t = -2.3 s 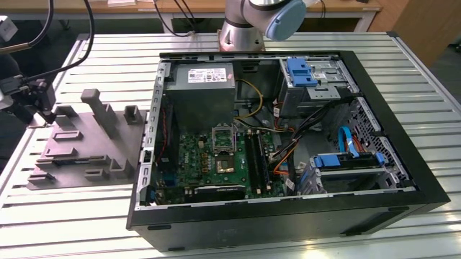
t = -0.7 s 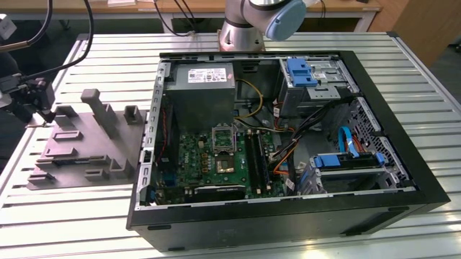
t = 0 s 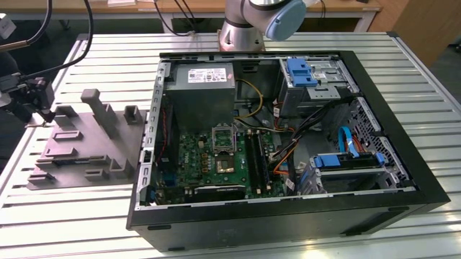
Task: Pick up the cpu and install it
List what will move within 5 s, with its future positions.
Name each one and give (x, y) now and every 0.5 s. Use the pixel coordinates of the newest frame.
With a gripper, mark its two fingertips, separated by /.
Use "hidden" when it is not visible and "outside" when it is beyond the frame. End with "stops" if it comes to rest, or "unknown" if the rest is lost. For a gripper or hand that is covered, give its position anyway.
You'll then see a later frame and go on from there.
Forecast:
CPU in small white holder: (35, 122) (35, 122) (34, 121) (34, 121) (33, 120) (33, 120) (33, 120) (31, 119) (30, 117) (28, 116) (27, 114)
gripper: (52, 124)/(33, 125) (52, 124)/(33, 124) (52, 123)/(33, 124) (51, 123)/(32, 124) (51, 123)/(32, 123) (50, 122)/(31, 123) (50, 122)/(31, 123) (50, 122)/(31, 123) (49, 121)/(29, 121) (47, 119)/(28, 120) (44, 116)/(25, 117)

